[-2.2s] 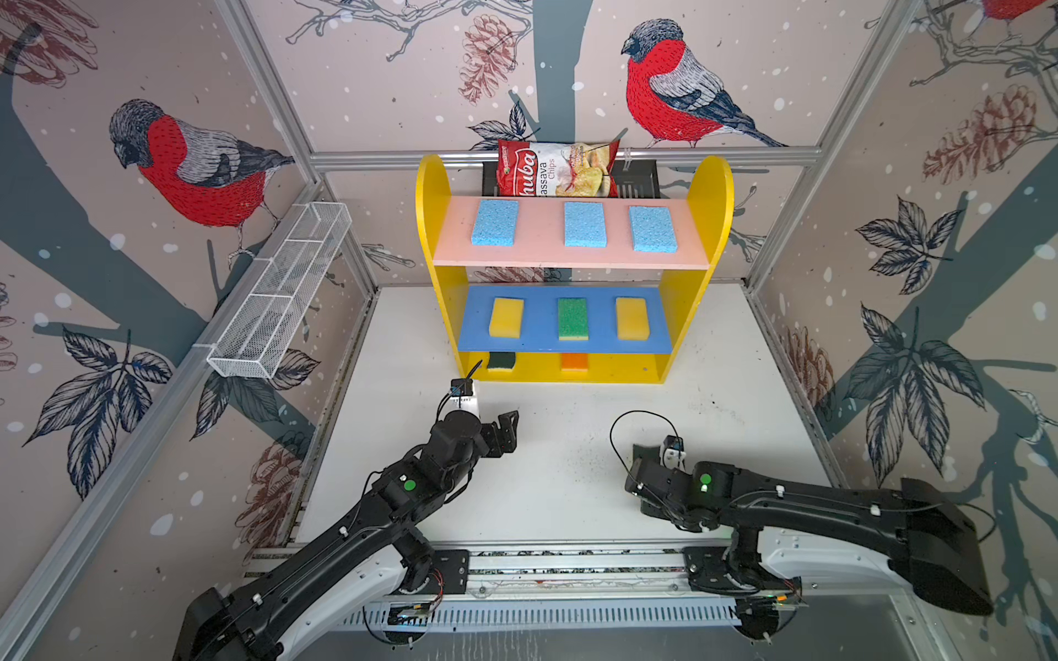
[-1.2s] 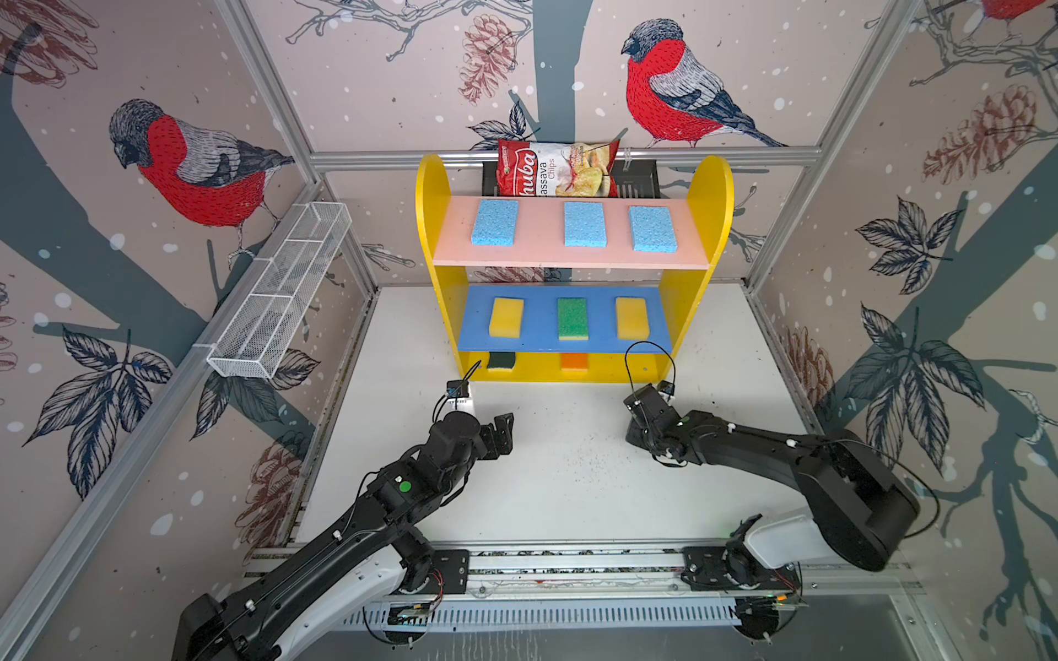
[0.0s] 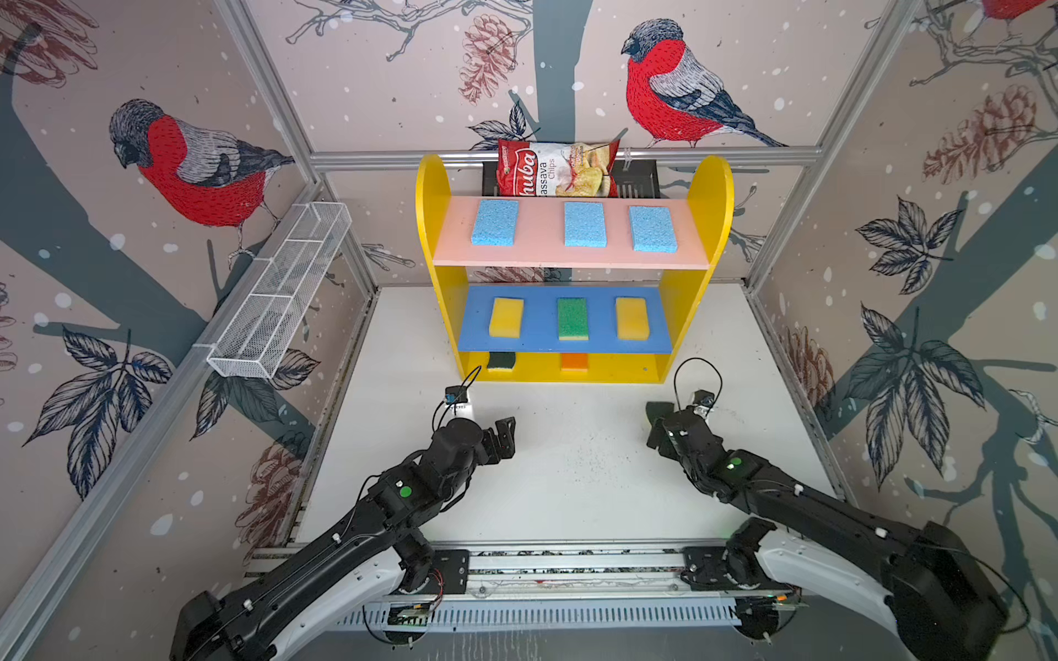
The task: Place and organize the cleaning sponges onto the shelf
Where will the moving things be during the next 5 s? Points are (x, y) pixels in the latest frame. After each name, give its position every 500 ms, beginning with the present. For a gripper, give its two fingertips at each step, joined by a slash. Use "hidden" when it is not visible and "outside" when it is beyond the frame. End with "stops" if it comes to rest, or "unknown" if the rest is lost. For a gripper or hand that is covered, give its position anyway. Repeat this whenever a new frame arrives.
dark green scouring sponge: (660, 420) (658, 420) (655, 418) (653, 416) (653, 415) (653, 415) (653, 415) (653, 415) (651, 413) (645, 409) (640, 404)
robot's left gripper: (474, 424)/(513, 420) (474, 424)/(513, 420) (472, 427)/(511, 421) (471, 429)/(509, 423) (469, 435)/(508, 429) (470, 441)/(507, 435) (471, 446)/(506, 439) stops
robot's right gripper: (654, 424)/(695, 437) (648, 428)/(689, 440) (645, 431)/(684, 442) (634, 432)/(670, 442) (642, 430)/(677, 441) (640, 435)/(675, 444) (638, 440)/(672, 447) (638, 436)/(672, 444) (639, 432)/(668, 440) (634, 438)/(658, 442) (631, 434)/(655, 435)

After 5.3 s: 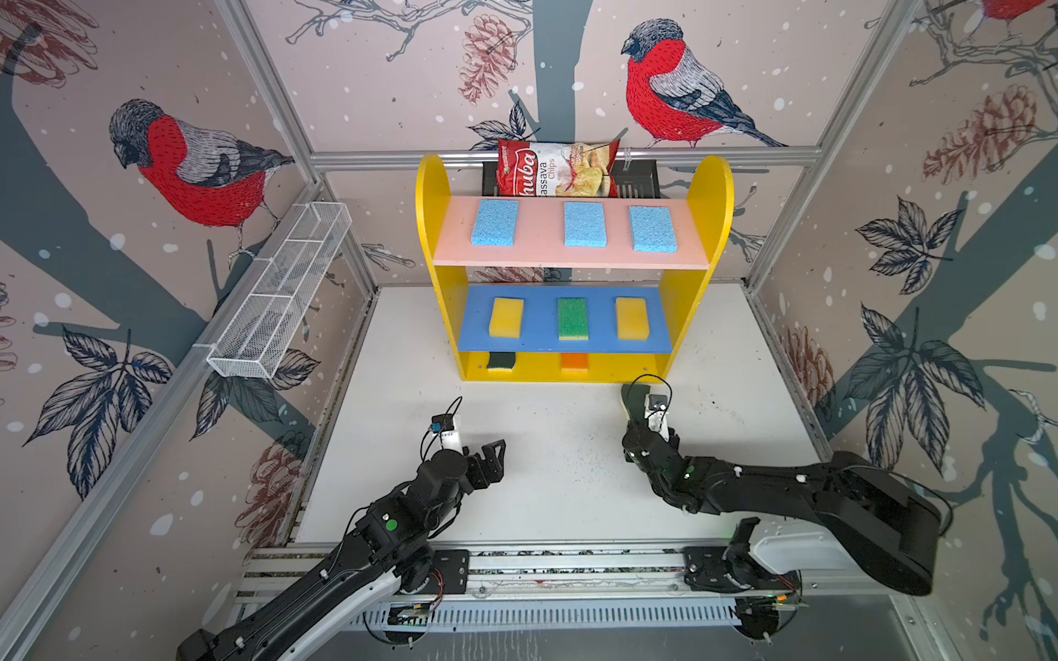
dark green scouring sponge: (636, 402) (634, 391) (631, 381) (628, 370) (629, 365) stops
robot's right gripper: (629, 423)/(652, 425) (614, 407)/(636, 408) (619, 390)/(641, 392) (618, 381)/(639, 384) (619, 373)/(640, 376) (618, 361)/(638, 365) (618, 364)/(640, 368) (618, 367)/(641, 371) stops

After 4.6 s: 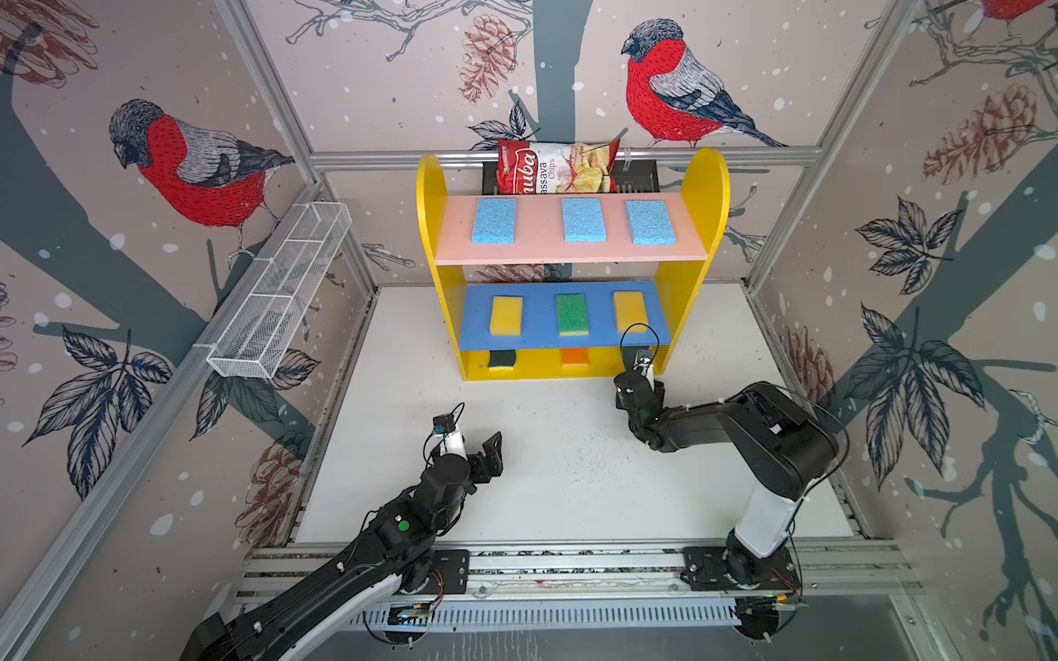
robot's right gripper: (625, 378)/(648, 381) (619, 374)/(644, 375) (618, 372)/(644, 373) (619, 368)/(648, 370) (620, 364)/(651, 366) (629, 378)/(656, 382) (645, 409)/(656, 412) (637, 409)/(646, 413) (638, 404)/(644, 407) (638, 403)/(639, 403) (637, 399)/(638, 399)

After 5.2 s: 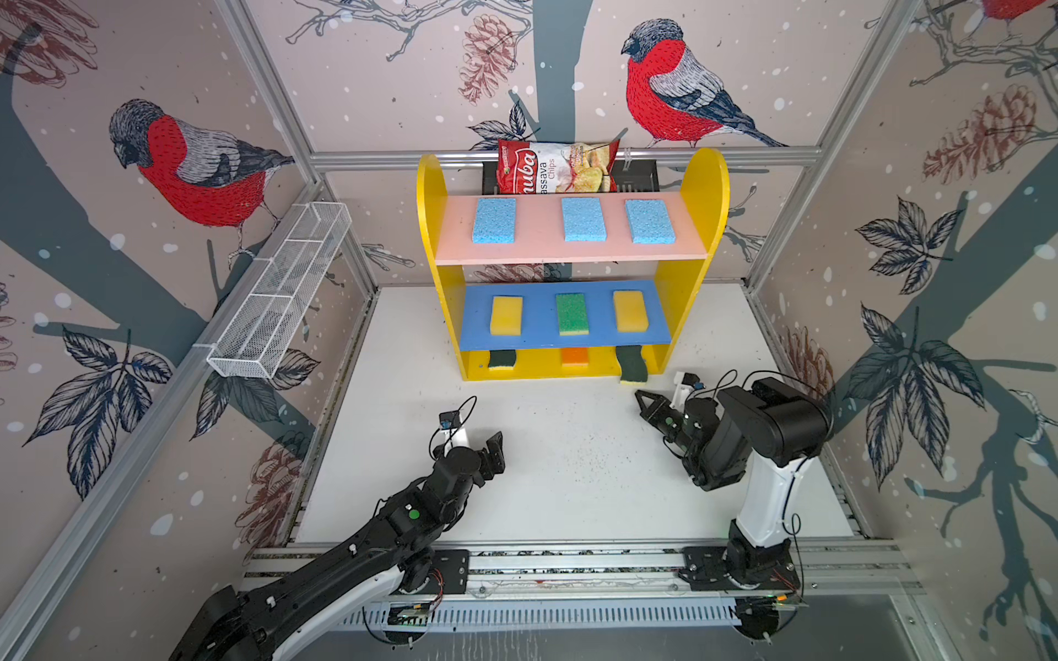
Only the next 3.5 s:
robot's left gripper: (464, 438)/(500, 435) (464, 431)/(500, 426) (464, 431)/(500, 426) (460, 426)/(497, 420) (421, 402)/(462, 391) (397, 392)/(437, 381) (402, 380)/(441, 373) (401, 376)/(441, 368)
robot's right gripper: (636, 393)/(637, 394) (632, 380)/(633, 380) (629, 367)/(629, 368) (628, 381)/(629, 381) (657, 352)/(692, 363) (729, 367)/(766, 389) (713, 363)/(753, 378) (700, 365)/(741, 373)

